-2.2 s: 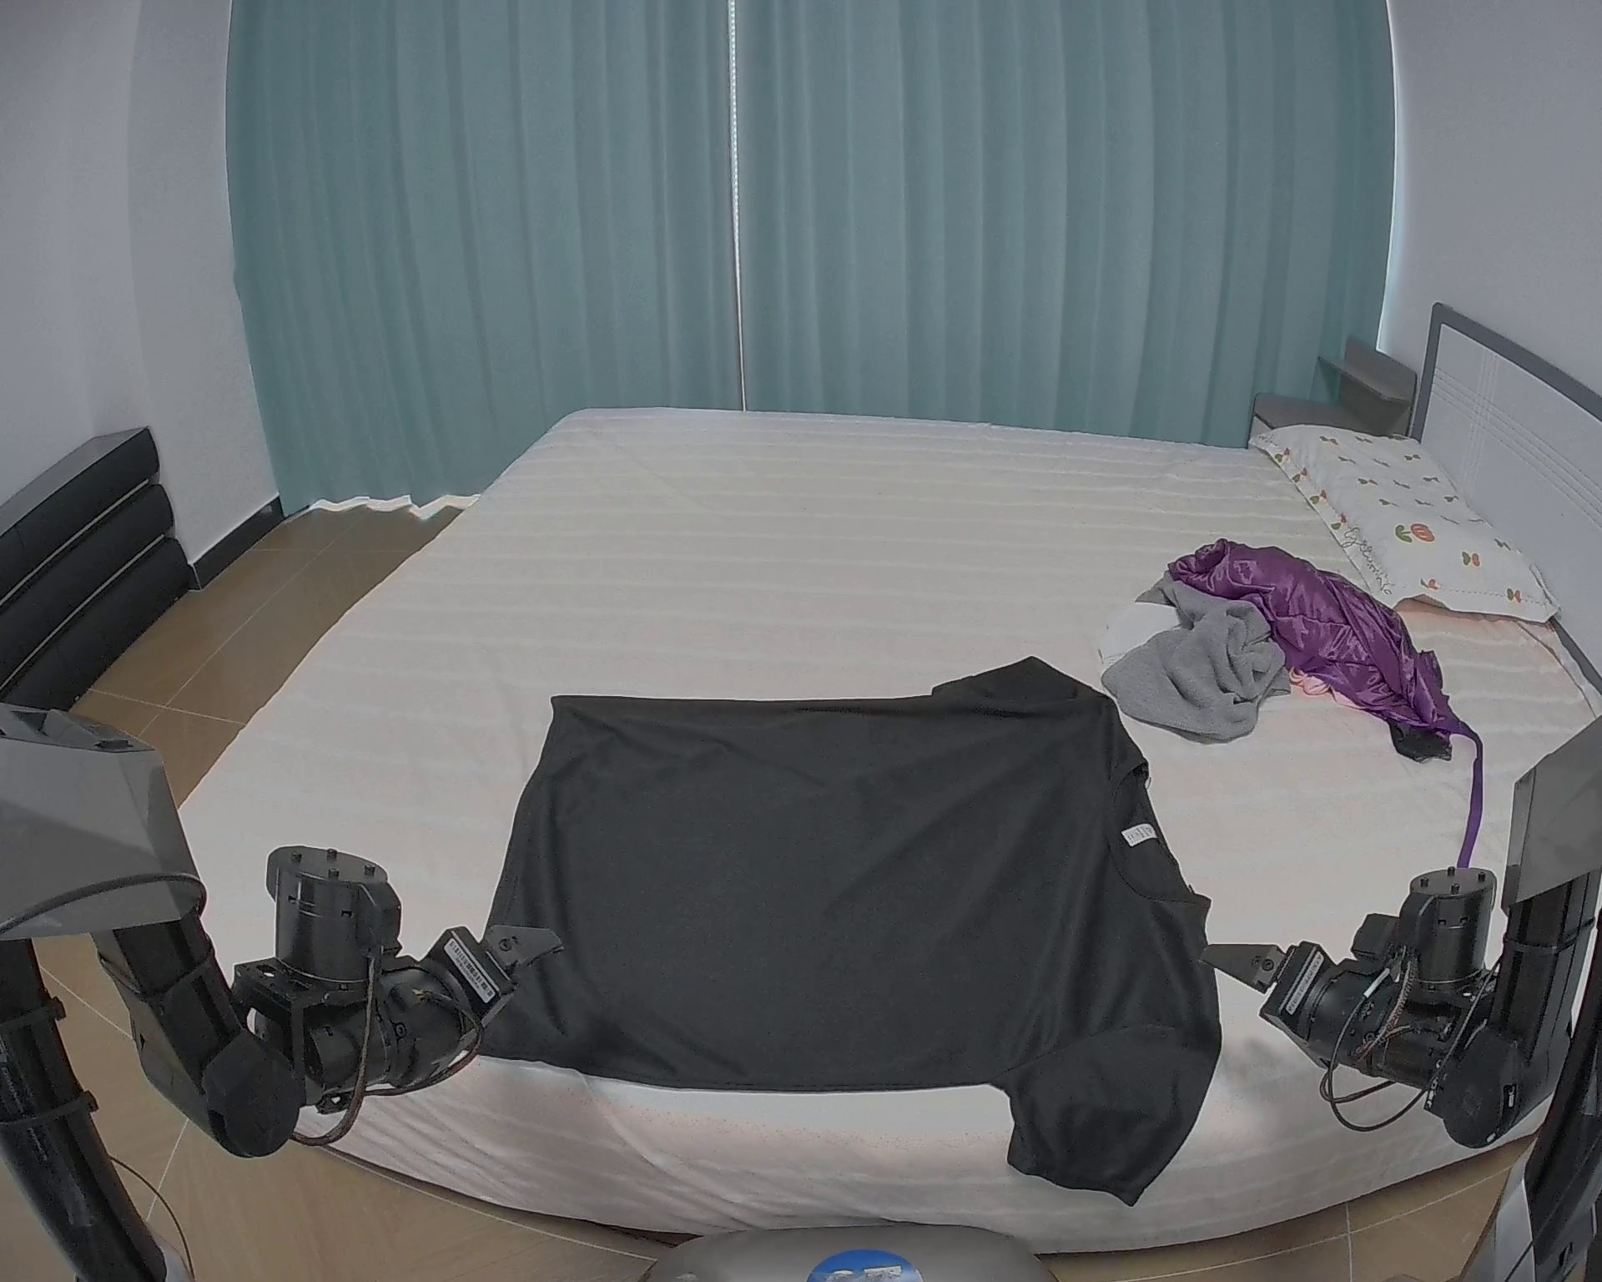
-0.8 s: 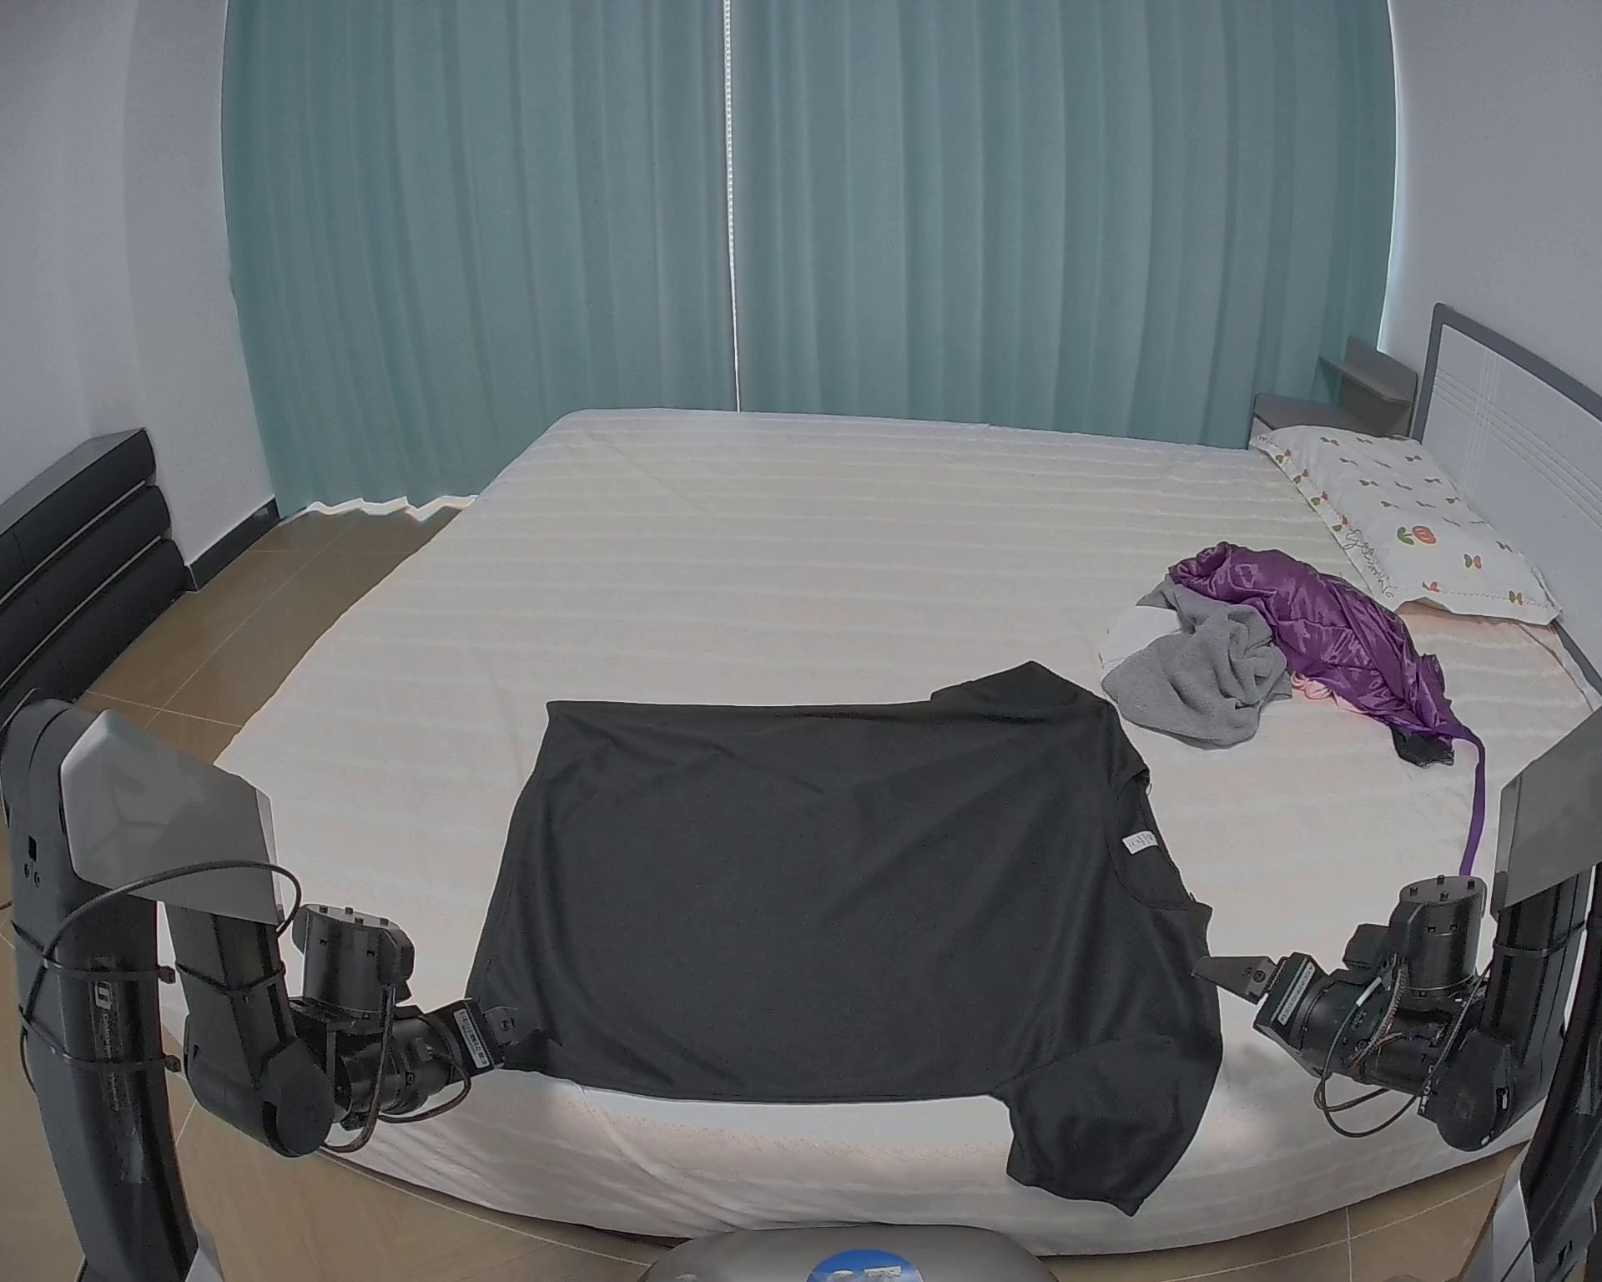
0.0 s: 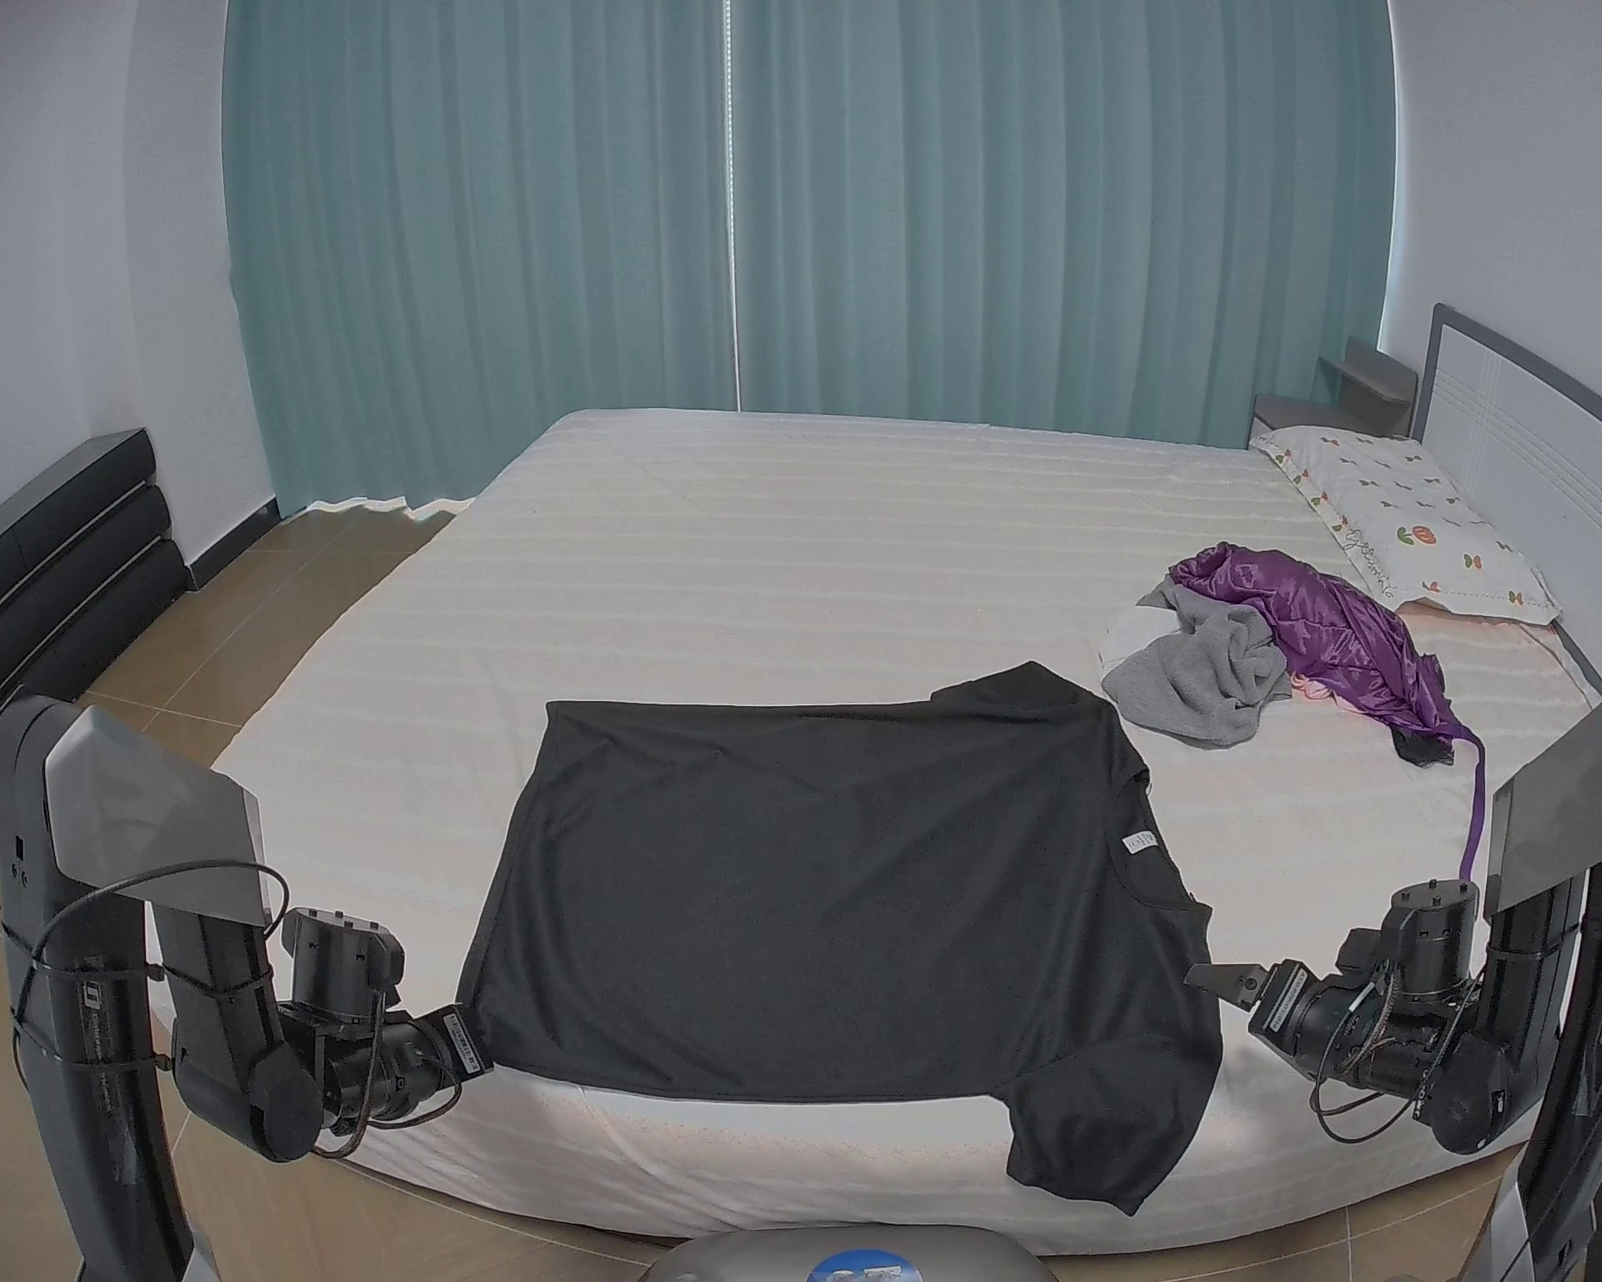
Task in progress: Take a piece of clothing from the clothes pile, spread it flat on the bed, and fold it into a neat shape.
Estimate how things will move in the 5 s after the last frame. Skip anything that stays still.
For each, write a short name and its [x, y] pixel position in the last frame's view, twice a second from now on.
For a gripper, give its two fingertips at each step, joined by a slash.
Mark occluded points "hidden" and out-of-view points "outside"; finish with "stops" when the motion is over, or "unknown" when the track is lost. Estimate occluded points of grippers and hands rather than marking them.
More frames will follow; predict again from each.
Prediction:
robot's right gripper: [1194, 975]/[1254, 1026] [1171, 991]/[1239, 1036] [1196, 990]/[1200, 993] [1197, 939]/[1201, 941] [1175, 906]/[1234, 956] [1188, 984]/[1251, 1018] [1169, 1026]/[1237, 1053] [1161, 1040]/[1230, 1063] [1148, 1031]/[1217, 1050] [1128, 1031]/[1199, 1048] [1128, 1028]/[1198, 1045]

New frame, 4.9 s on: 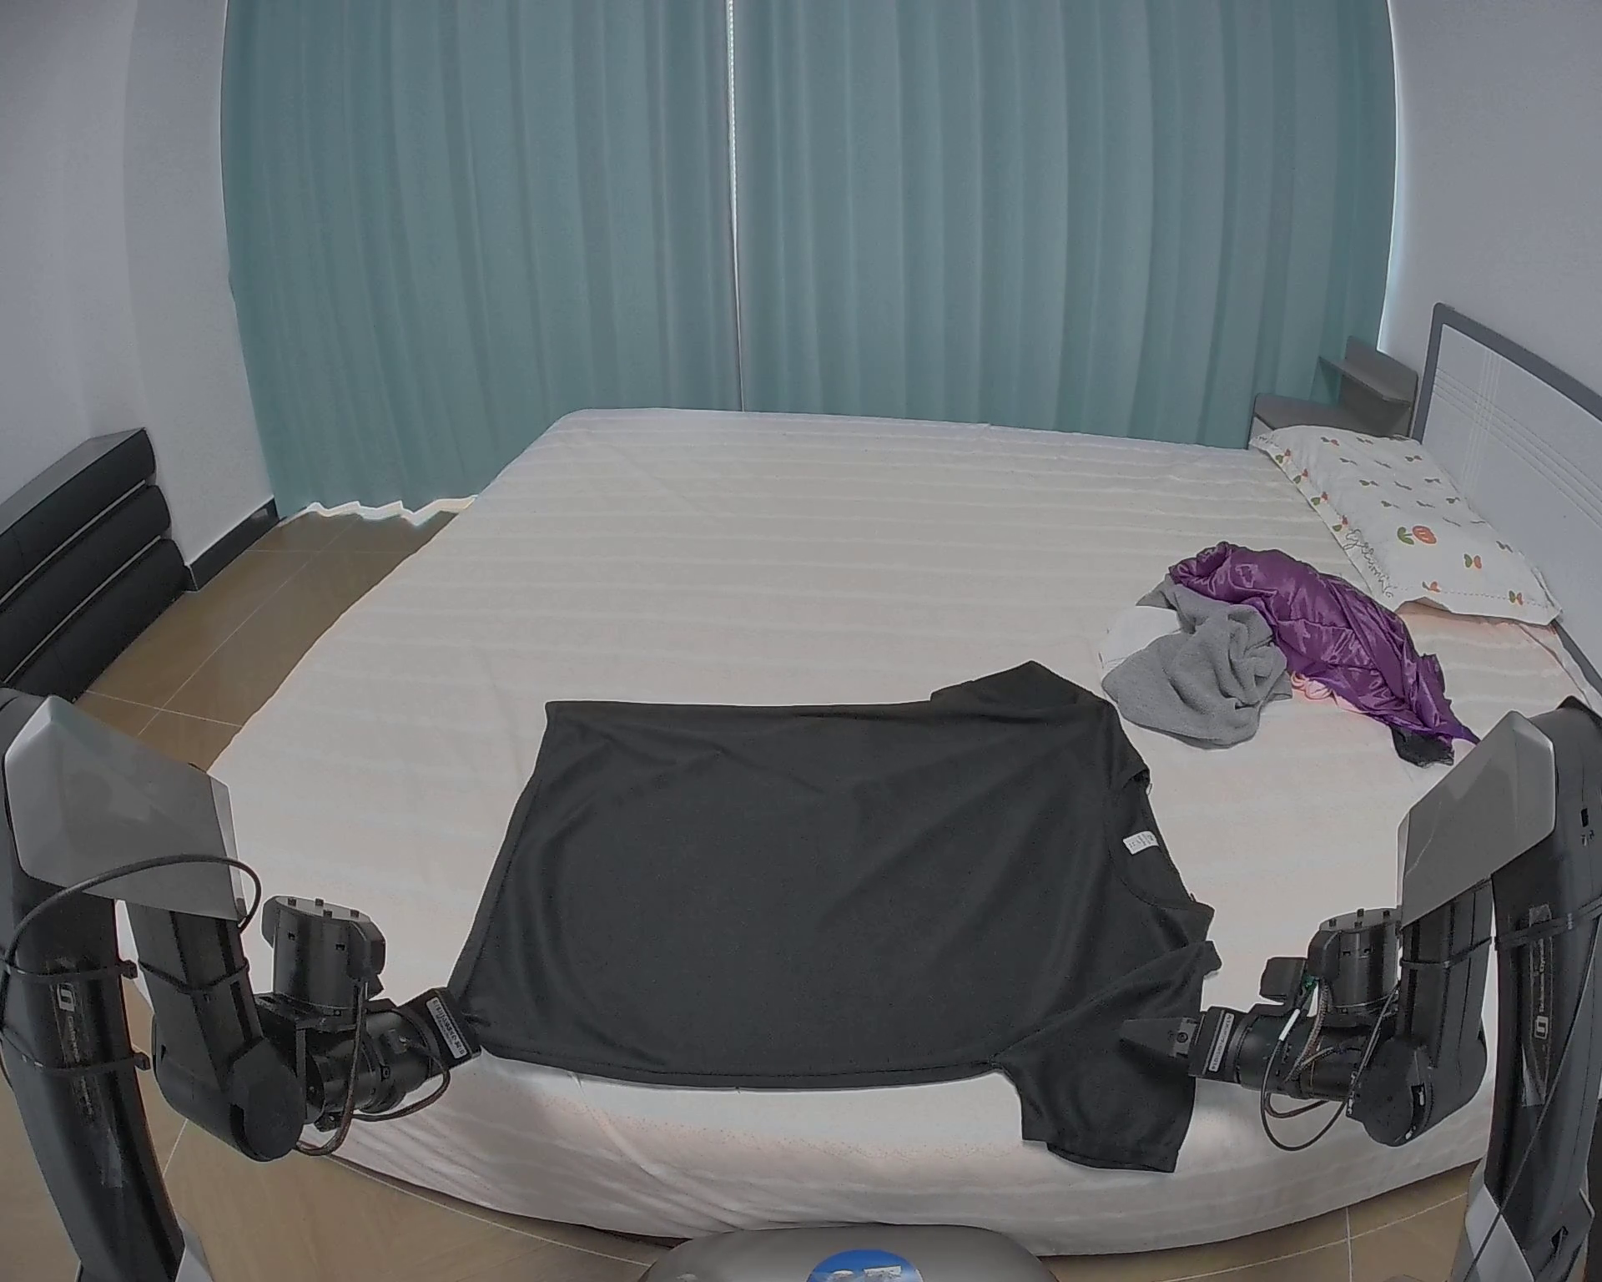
black T-shirt: [861, 899] [861, 899] [861, 899] [864, 896] [866, 899] [870, 915] [873, 934] [875, 951] [878, 968] [881, 984] [880, 964]
robot's left gripper: [459, 1029]/[464, 1026] [459, 1030]/[464, 1027] [458, 1030]/[463, 1027] [438, 1024]/[443, 1021] [434, 1033]/[439, 1031] [430, 1057]/[436, 1055] [425, 1074]/[430, 1073] [415, 1086]/[422, 1085] [410, 1110]/[417, 1109] [398, 1129]/[405, 1129] [410, 1020]/[416, 1019]
robot's right gripper: [1127, 1028]/[1198, 1045] [1163, 1038]/[1171, 1040] [1186, 1039]/[1190, 1040] [1216, 1041]/[1219, 1043] [1224, 1069]/[1228, 1070] [1239, 1100]/[1243, 1101] [1257, 1111]/[1260, 1112] [1273, 1124]/[1277, 1124] [1286, 1136]/[1290, 1136] [1296, 1142]/[1299, 1142] [1300, 1041]/[1303, 1041]

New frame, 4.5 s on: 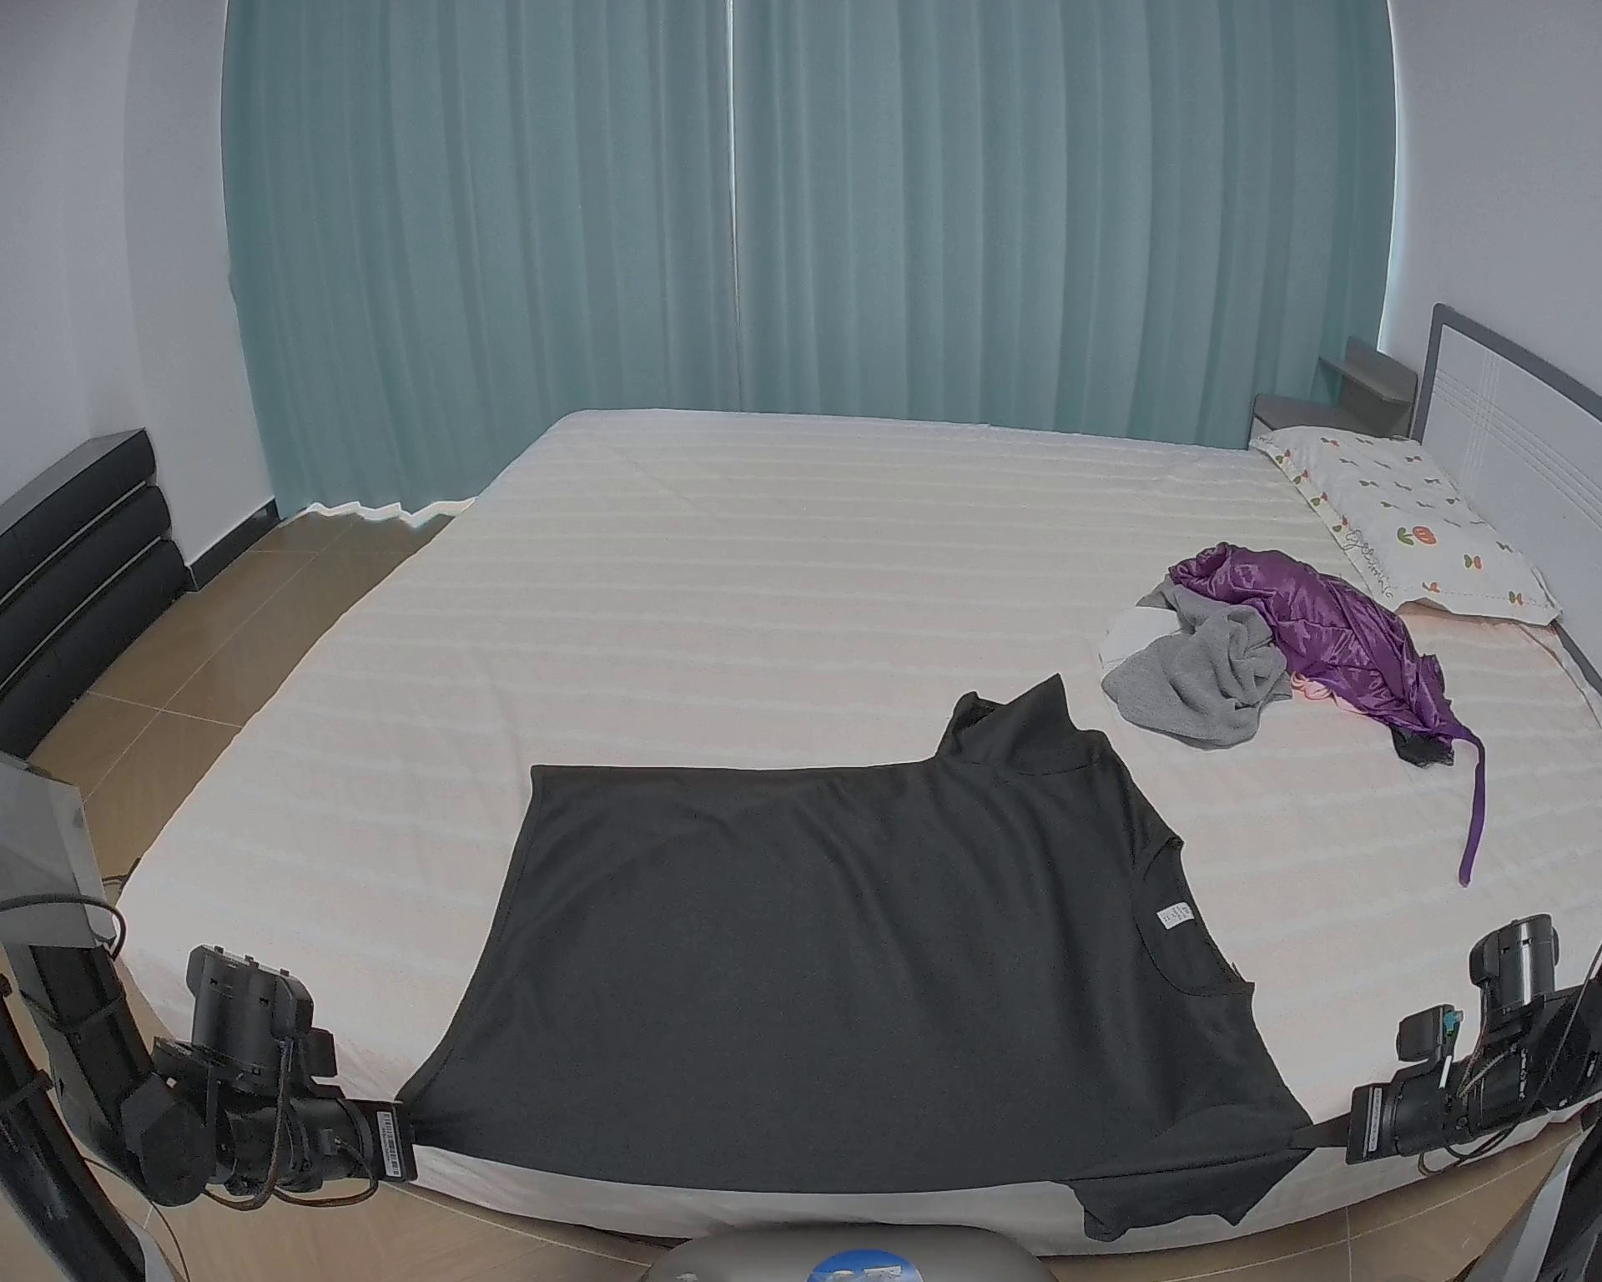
black T-shirt: [881, 984] [880, 964] [879, 944] [879, 924] [873, 919] [869, 919] [869, 919] [869, 919] [869, 919] [869, 922] [869, 939]
robot's left gripper: [398, 1129]/[405, 1129] [410, 1020]/[416, 1019] [408, 976]/[414, 974] [417, 989]/[423, 987] [439, 948]/[445, 946] [460, 932]/[466, 930] [485, 937]/[490, 934] [480, 952]/[513, 935] [435, 951]/[517, 897] [431, 939]/[500, 865] [445, 960]/[524, 902]
robot's right gripper: [1296, 1142]/[1299, 1142] [1300, 1041]/[1303, 1041] [1286, 1016]/[1290, 1016] [1296, 1027]/[1300, 1027] [1270, 978]/[1274, 979] [1239, 965]/[1243, 966] [1220, 954]/[1224, 955] [1194, 958]/[1210, 963] [1184, 920]/[1245, 971] [1206, 898]/[1248, 971] [1203, 916]/[1246, 987]

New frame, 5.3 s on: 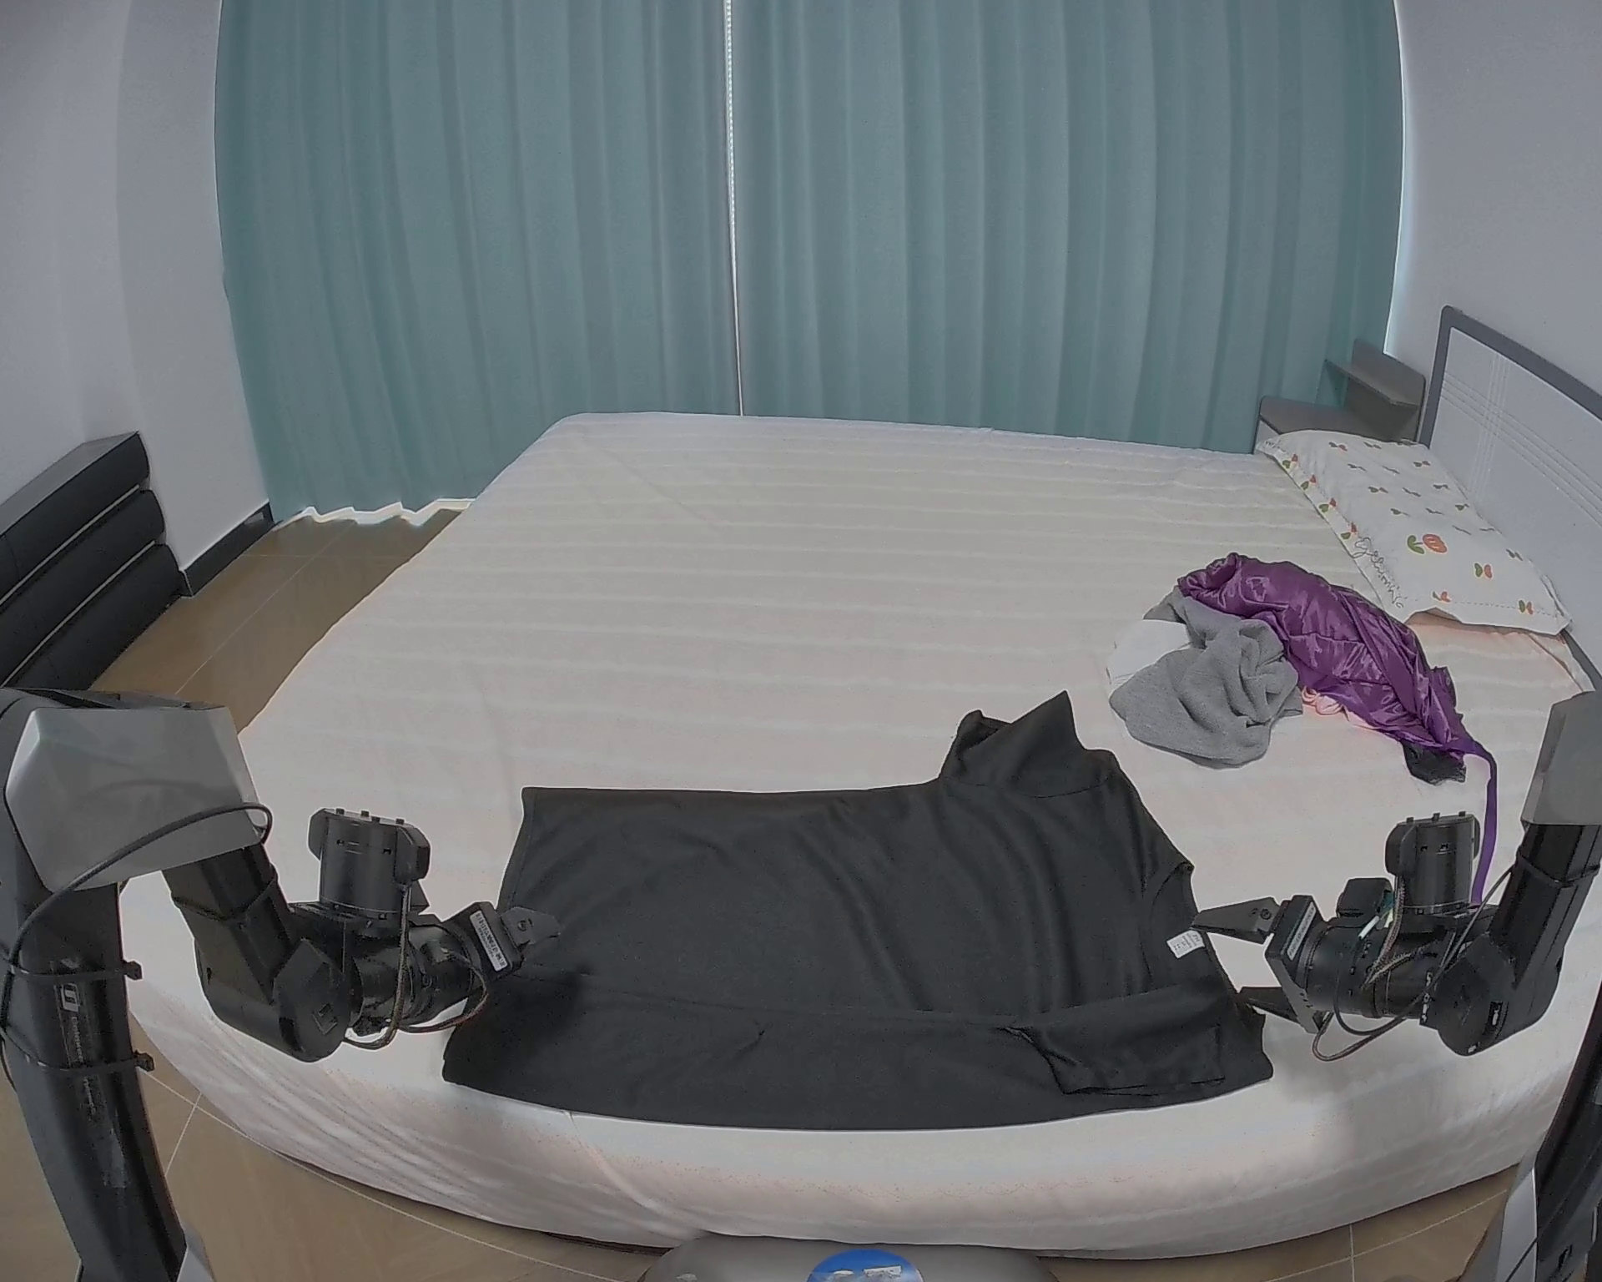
robot's left gripper: [463, 972]/[548, 923] [491, 963]/[496, 961] [470, 952]/[475, 950] [465, 951]/[469, 948] [462, 954]/[467, 951] [450, 961]/[454, 958] [431, 979]/[436, 977] [451, 965]/[456, 963] [465, 964]/[470, 962] [470, 974]/[480, 968] [417, 973]/[497, 916]
robot's right gripper: [1199, 923]/[1245, 992] [1196, 930]/[1246, 990] [1189, 928]/[1248, 970] [1165, 955]/[1232, 976] [1200, 990]/[1204, 990] [1226, 990]/[1229, 990] [1250, 980]/[1253, 981] [1234, 954]/[1237, 955] [1205, 954]/[1208, 955] [1191, 962]/[1204, 966] [1187, 910]/[1234, 962]

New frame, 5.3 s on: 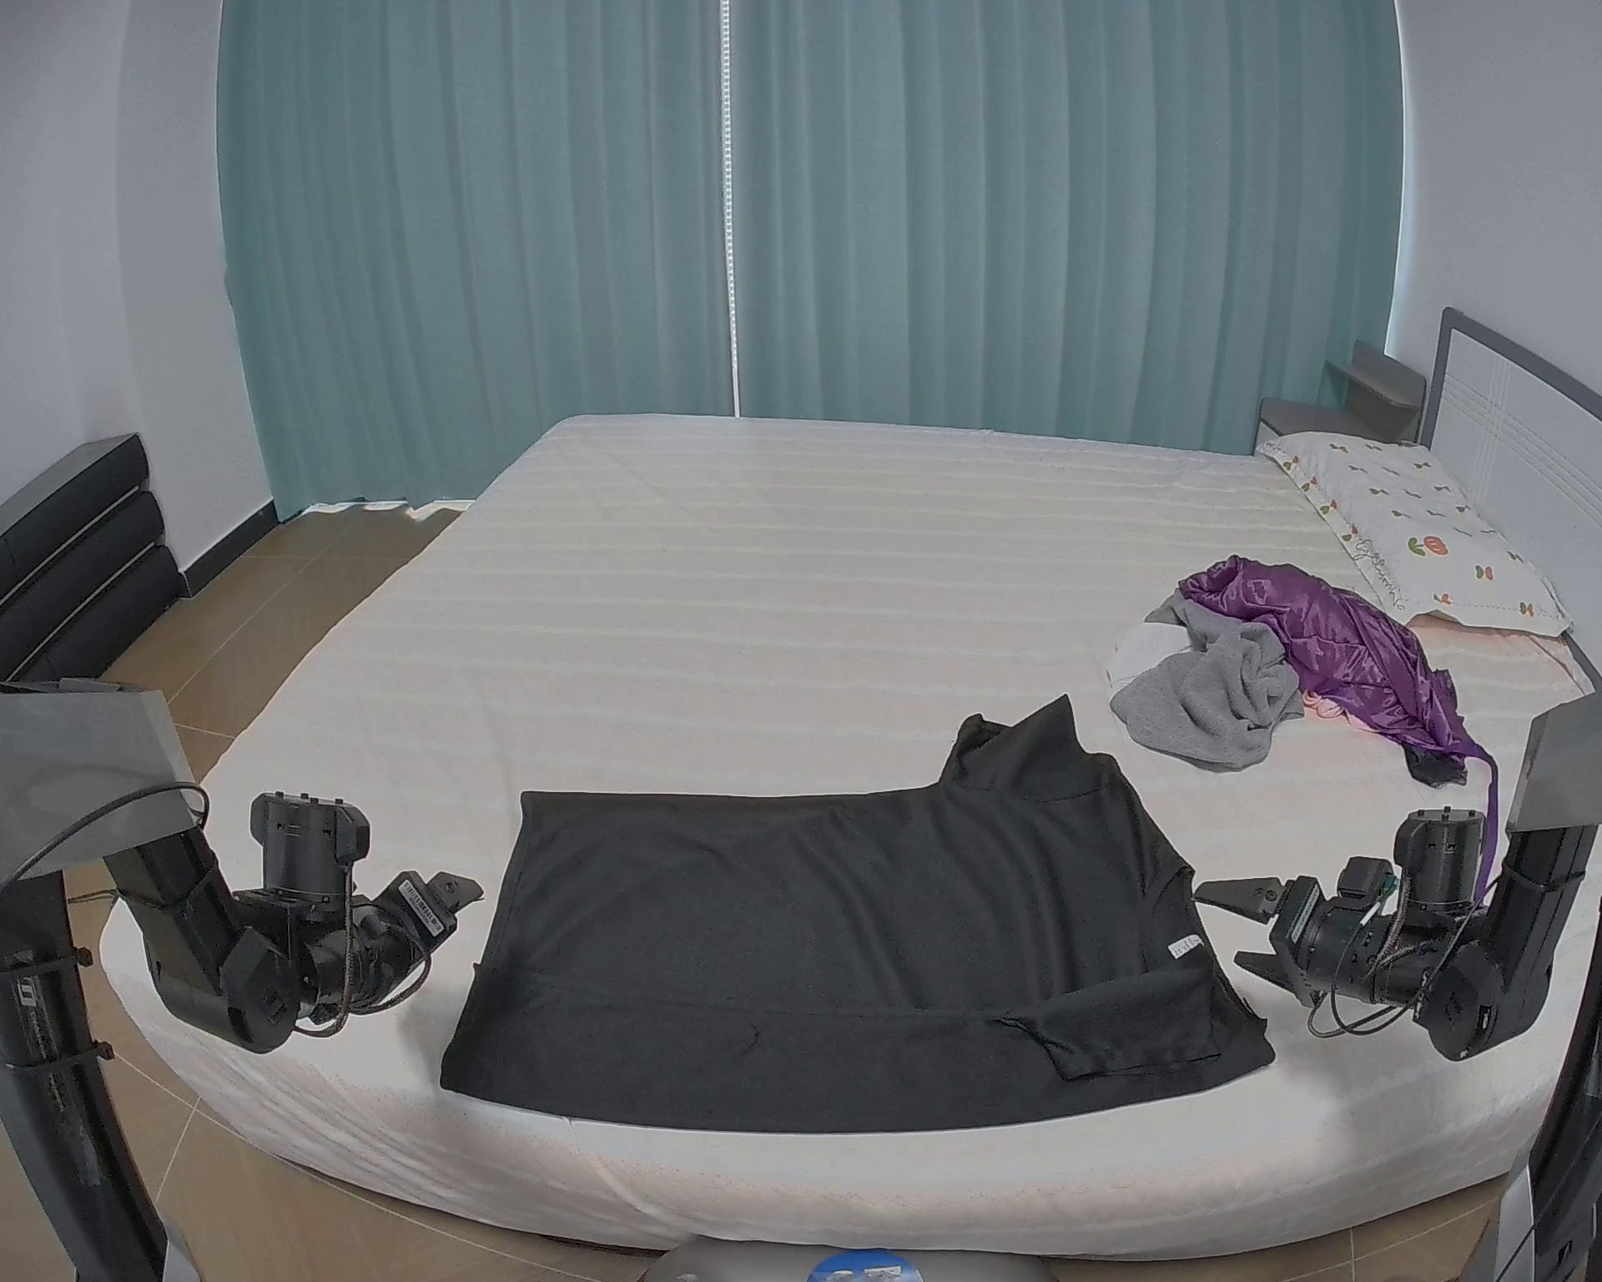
black T-shirt: [869, 952] [866, 984] stops
robot's left gripper: [402, 958]/[475, 889] [411, 925]/[483, 855] [462, 849]/[535, 792] [494, 823]/[564, 774] [496, 838]/[566, 790] [500, 836]/[569, 788] [516, 810]/[520, 807] [511, 798]/[515, 795] [511, 806]/[515, 803] stops
robot's right gripper: [1200, 893]/[1240, 956] [1197, 903]/[1237, 966] [1193, 912]/[1233, 975] [1187, 921]/[1227, 982] [1185, 926]/[1225, 987] [1185, 926]/[1225, 987] [1185, 926]/[1225, 986] [1171, 850]/[1219, 909] [1103, 754]/[1166, 808] [1080, 742]/[1148, 786] [1102, 776]/[1110, 782]

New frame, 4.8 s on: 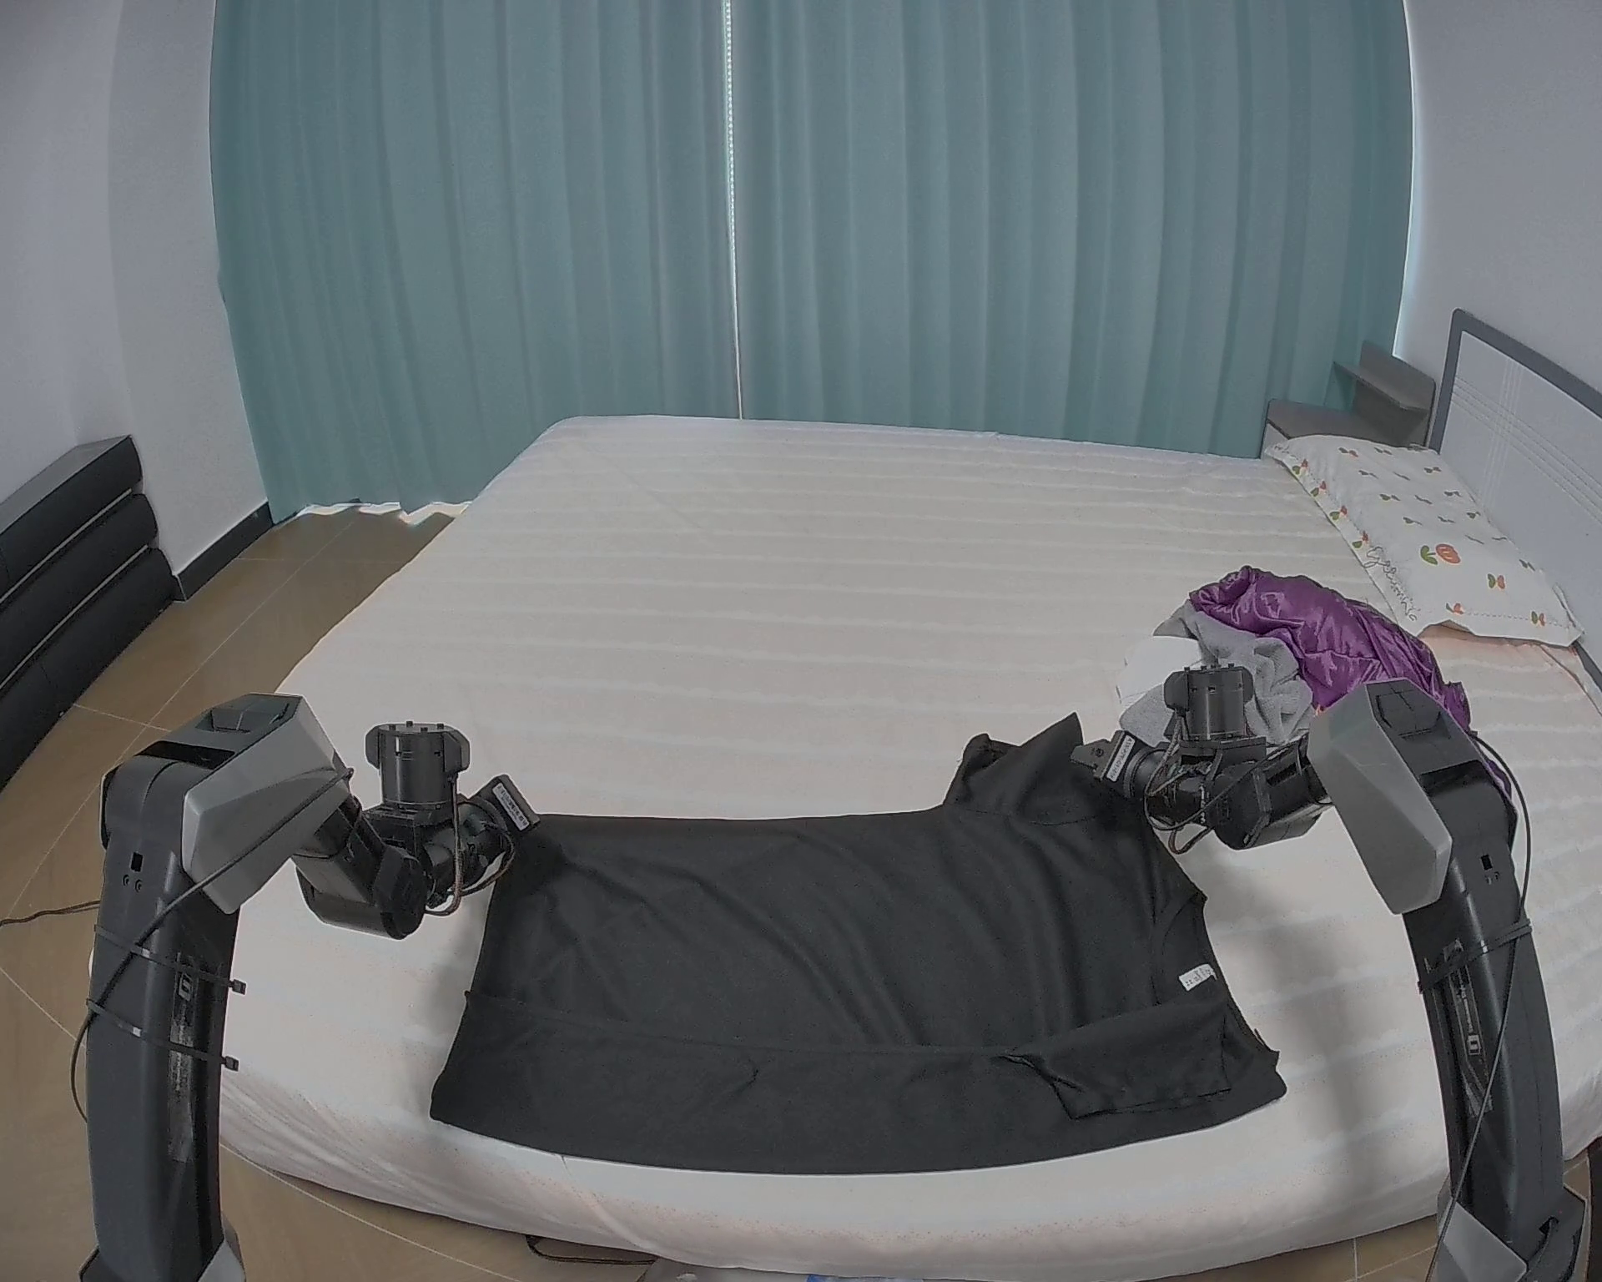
black T-shirt: [864, 984] [862, 981] [858, 974] [852, 964] [850, 959] [850, 969] [851, 987] [852, 1000] [853, 1014] stops
robot's left gripper: [511, 813]/[514, 810] [510, 810]/[513, 808] [498, 790]/[501, 787] [478, 761]/[481, 758] [476, 756]/[480, 753] [475, 784]/[479, 780] [459, 823]/[463, 820] [453, 897]/[457, 894] [473, 961]/[478, 958] [433, 956]/[513, 907] [457, 888]/[534, 835]
robot's right gripper: [1079, 759]/[1135, 795] [1112, 775]/[1116, 778] [1139, 763]/[1142, 766] [1157, 737]/[1160, 740] [1167, 726]/[1170, 730] [1170, 747]/[1173, 751] [1193, 805]/[1195, 808] [1204, 881]/[1207, 884] [1200, 938]/[1204, 940] [1173, 880]/[1231, 930] [1159, 829]/[1212, 887]

